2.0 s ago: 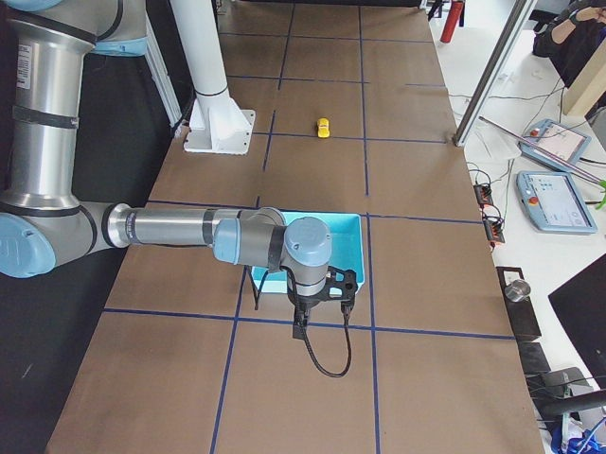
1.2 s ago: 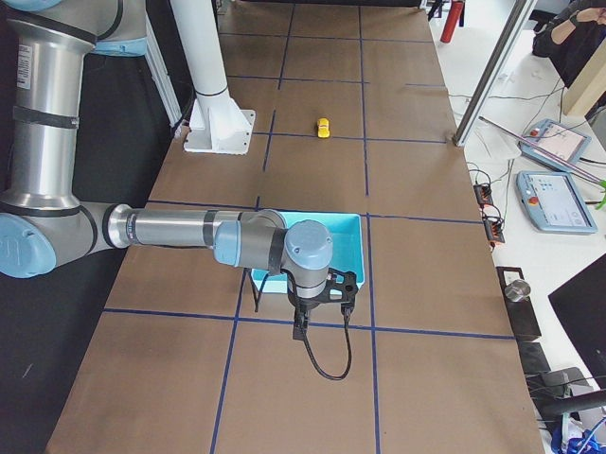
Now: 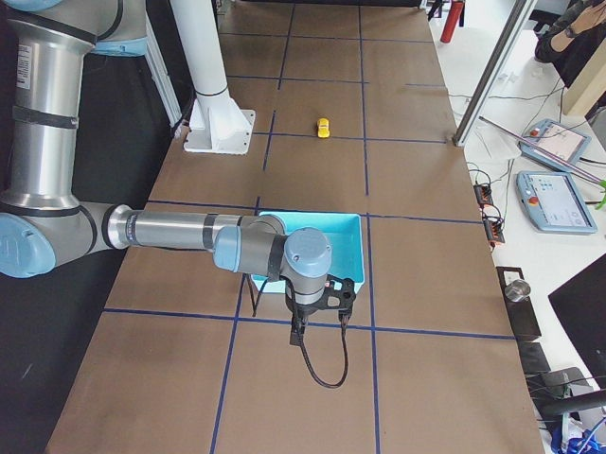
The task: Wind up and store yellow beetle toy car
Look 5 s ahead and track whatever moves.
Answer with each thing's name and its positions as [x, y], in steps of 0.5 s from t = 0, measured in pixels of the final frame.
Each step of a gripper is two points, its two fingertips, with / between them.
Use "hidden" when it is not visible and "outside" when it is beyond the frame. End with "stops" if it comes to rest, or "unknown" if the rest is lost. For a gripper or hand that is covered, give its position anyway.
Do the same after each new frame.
robot's left gripper: outside outside outside [360, 10]/[348, 16] [358, 43]/[340, 47] [343, 74]/[323, 76] [337, 96]/[316, 95] [333, 109]/[313, 107] [335, 113]/[315, 113] [338, 119]/[318, 118] [335, 123]/[318, 122]

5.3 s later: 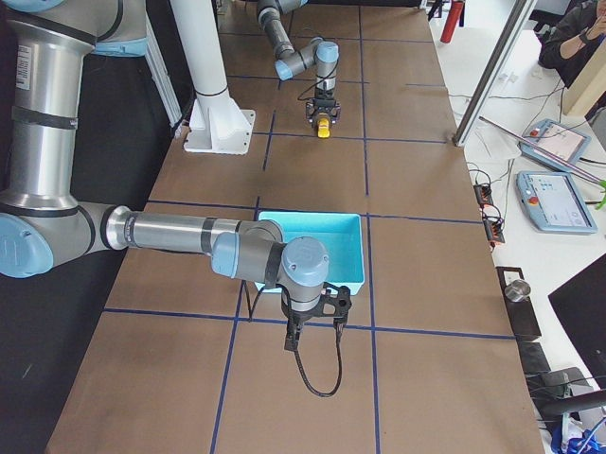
yellow beetle toy car: [323, 128] [323, 128] [323, 128] [319, 128] [317, 129] [316, 130] [314, 131] [314, 128] [314, 125] [313, 122] [314, 119]
robot's left gripper: [334, 124]/[317, 123] [334, 125]/[320, 124] [332, 125]/[322, 125] [328, 126]/[317, 125] [325, 130]/[315, 129] [323, 132]/[313, 130] [323, 131]/[313, 130] [322, 127]/[312, 126] [322, 122]/[312, 121] [322, 119]/[313, 118] [323, 116]/[313, 116]

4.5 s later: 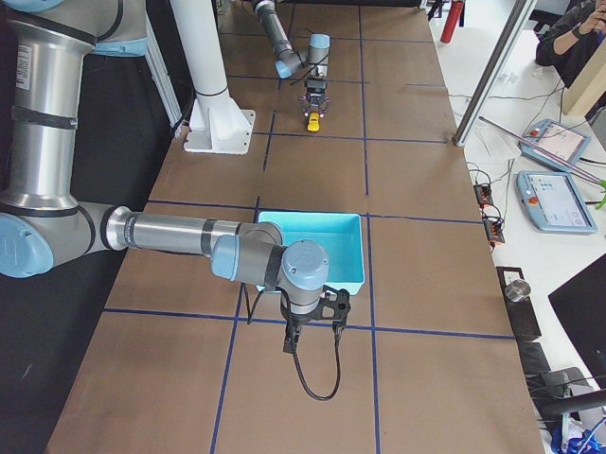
yellow beetle toy car: [313, 122] [314, 119] [313, 121] [312, 132] [310, 160] [308, 188] [307, 206] hidden hidden [307, 206] [307, 206]
robot's left gripper: [322, 119]/[313, 118] [323, 116]/[313, 116] [323, 112]/[312, 112] [331, 98]/[311, 97] [335, 86]/[316, 85] [336, 71]/[317, 71] [340, 44]/[324, 47] outside/[337, 7] outside outside outside
robot's right gripper: [298, 309]/[291, 344] [298, 310]/[291, 344] [298, 310]/[291, 344] [298, 310]/[291, 345] [298, 310]/[291, 345] [298, 310]/[291, 344] [301, 309]/[294, 343] [307, 306]/[302, 341] [317, 262]/[317, 296] [333, 187]/[347, 214] [325, 157]/[346, 179]

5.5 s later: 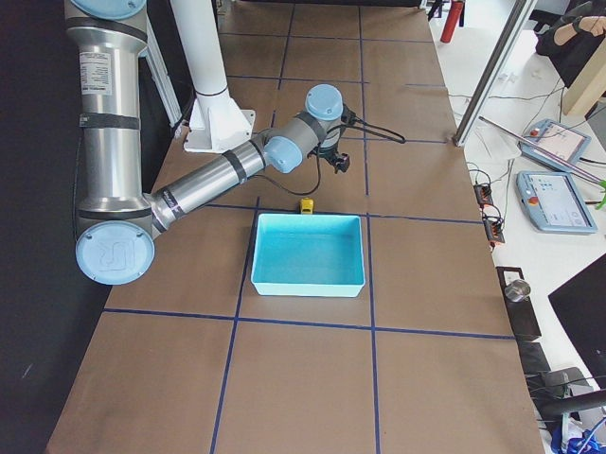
robot's right gripper: [311, 158]/[336, 171] [297, 168]/[322, 174] [287, 183]/[311, 184] [287, 194]/[312, 193] [289, 198]/[314, 197] [293, 203]/[317, 201] [291, 207]/[315, 206] [289, 211]/[313, 210] [293, 210]/[311, 209] [302, 207]/[313, 206] [305, 196]/[318, 195]

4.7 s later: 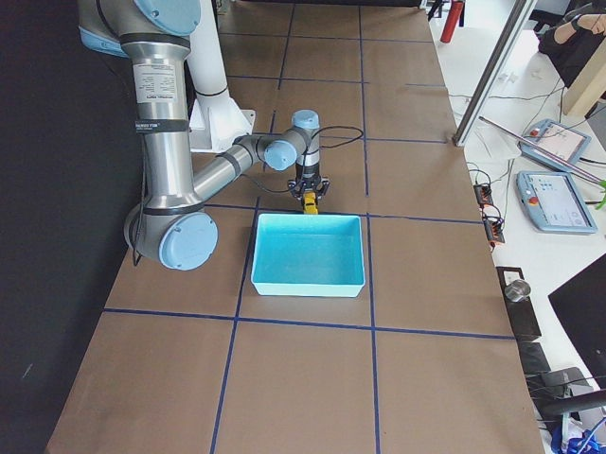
yellow beetle toy car: [311, 203] [314, 195] [313, 215] [309, 236] [305, 257] [305, 261] [305, 264] stops
robot's right gripper: [303, 204]/[315, 203] [307, 195]/[320, 194] [305, 213]/[319, 213] [301, 241]/[315, 240] [298, 256]/[312, 255] [297, 261]/[310, 261] [298, 260]/[312, 260] [292, 257]/[315, 258] [297, 244]/[324, 245] [313, 243]/[342, 249] [325, 275]/[355, 287]

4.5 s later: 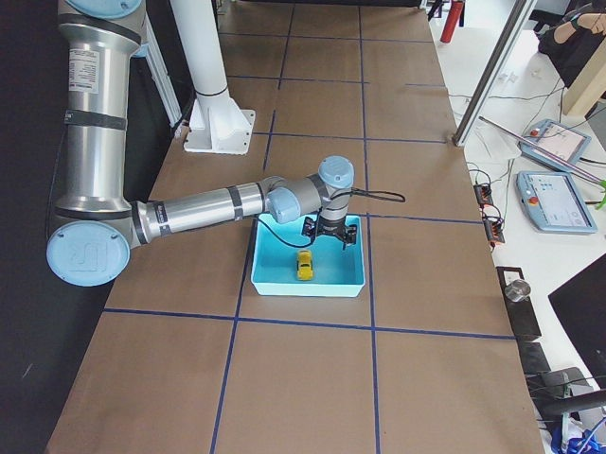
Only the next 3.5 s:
robot's right gripper: [313, 243]/[342, 249] [325, 275]/[355, 287] [329, 292]/[356, 315] [333, 286]/[344, 319] [335, 292]/[333, 327] stops

